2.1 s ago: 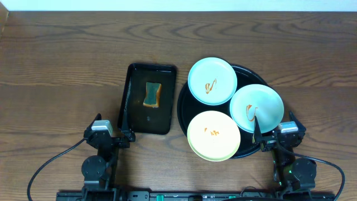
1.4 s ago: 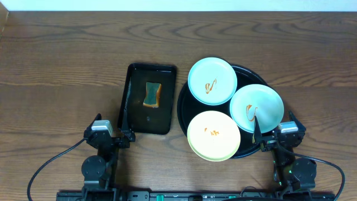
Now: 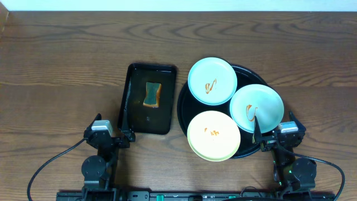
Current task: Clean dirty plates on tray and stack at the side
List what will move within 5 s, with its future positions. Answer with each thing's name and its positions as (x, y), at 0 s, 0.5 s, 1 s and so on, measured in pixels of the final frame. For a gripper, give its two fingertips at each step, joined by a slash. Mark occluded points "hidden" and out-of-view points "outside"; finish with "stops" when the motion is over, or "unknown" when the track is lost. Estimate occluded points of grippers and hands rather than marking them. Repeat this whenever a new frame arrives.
robot's left gripper: (103, 110)/(130, 111) (103, 110)/(130, 111) (103, 110)/(130, 111) (106, 114)/(131, 114) (108, 97)/(134, 95) (117, 88)/(141, 85) (134, 78)/(157, 76) (150, 84)/(170, 85) (151, 84)/(165, 85) (155, 87)/(161, 87) (156, 80)/(157, 80)
robot's right gripper: (256, 117)/(287, 112) (256, 117)/(287, 112) (256, 117)/(287, 112) (255, 118)/(285, 115) (250, 122)/(278, 120) (237, 122)/(259, 122) (236, 130)/(249, 133) (236, 136)/(249, 138) (234, 137)/(244, 139) stops

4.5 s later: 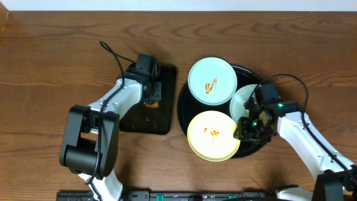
green and orange sponge: (152, 95) (151, 97) (151, 100) (150, 102) (150, 103) (150, 104) (149, 99) (148, 84) (146, 72) (145, 57) (145, 46)
robot's left gripper: (155, 87)/(161, 87) (156, 80)/(157, 80) (155, 95)/(157, 95) (155, 95)/(158, 95) (153, 95)/(159, 95) (154, 96)/(157, 96) (153, 92)/(155, 92) (152, 76)/(153, 76) (149, 67)/(150, 67) (149, 46)/(150, 46) (148, 36)/(149, 36)
robot's right gripper: (235, 137)/(244, 138) (235, 137)/(244, 138) (234, 136)/(245, 138) (234, 136)/(246, 139) (234, 136)/(246, 139) (234, 136)/(246, 139) (235, 136)/(247, 138) (235, 137)/(244, 139) (236, 136)/(236, 136) stops

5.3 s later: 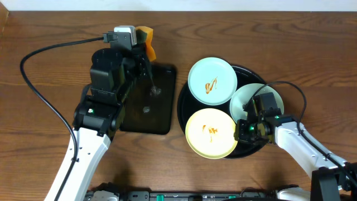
green and orange sponge: (145, 45) (145, 45) (145, 45) (145, 48) (148, 65) (154, 93) (160, 99) (167, 99) (176, 104) (191, 114) (206, 125)
robot's left gripper: (148, 35)/(149, 36) (148, 36)/(149, 36) (148, 36)/(149, 36) (148, 37)/(149, 37) (152, 56)/(153, 56) (159, 86)/(160, 86) (173, 98)/(174, 98) (177, 99)/(178, 99) (182, 90)/(183, 90) (221, 117)/(222, 117) (224, 132)/(225, 132)

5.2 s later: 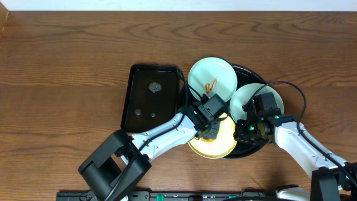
green and orange sponge: (213, 129) (214, 131) (215, 133) (206, 126) (182, 105) (159, 99) (156, 100) stops
yellow plate: (211, 133) (211, 133) (211, 133) (213, 131) (218, 126) (227, 118) (226, 141) (225, 133) (223, 124) (226, 130) (232, 139)
robot's left gripper: (217, 126)/(218, 127) (217, 113)/(218, 113) (227, 128)/(228, 129) (210, 121)/(211, 121) (192, 100)/(193, 101) (161, 88)/(162, 88) (162, 92)/(163, 92) stops
robot's right gripper: (235, 136)/(235, 136) (235, 136)/(235, 136) (235, 136)/(235, 136) (235, 136)/(235, 136) (241, 128)/(241, 128) (257, 108)/(257, 108) (253, 137)/(253, 137) (255, 139)/(255, 139) (250, 125)/(250, 125) (249, 119)/(249, 119) (257, 132)/(257, 132)

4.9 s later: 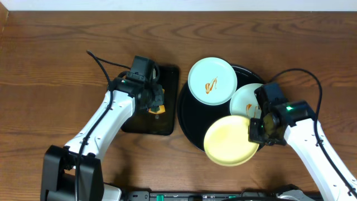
yellow plate: (232, 141) (233, 131) (235, 121) (231, 108) (226, 96) (246, 94) (295, 96) (321, 100) (314, 106) (312, 104) (312, 104)
robot's right gripper: (258, 140)/(258, 140) (257, 138)/(257, 138) (262, 115)/(262, 115) (253, 101)/(253, 101) (247, 91)/(247, 91) (257, 90)/(257, 90) (318, 97)/(318, 97) (352, 122)/(352, 122) (336, 114)/(340, 118) (283, 101)/(290, 104) (280, 107)/(285, 109)

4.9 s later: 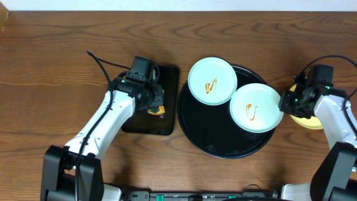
green and orange sponge: (157, 102) (157, 102) (158, 103) (196, 113) (229, 133) (228, 137) (216, 122) (231, 124) (228, 132) (208, 121) (178, 109)
light blue plate: (257, 108) (253, 110) (246, 114) (229, 132) (228, 132) (228, 132) (228, 131) (228, 131) (228, 131) (226, 131) (230, 122)
robot's left gripper: (162, 94)/(163, 94) (162, 94)/(163, 94) (164, 95)/(165, 94) (204, 106)/(205, 107) (237, 129)/(238, 130) (232, 136)/(233, 136) (223, 117)/(224, 117) (240, 121)/(241, 122) (233, 129)/(234, 130) (213, 116)/(214, 116) (188, 105)/(189, 105)
robot's right gripper: (280, 105)/(287, 108) (278, 113)/(278, 113) (272, 119)/(272, 119) (253, 137)/(253, 137) (251, 137)/(251, 137) (251, 137)/(251, 137) (251, 138)/(251, 138) (251, 139)/(251, 139) (251, 140)/(251, 140) (250, 140)/(250, 140) (254, 131)/(254, 131)

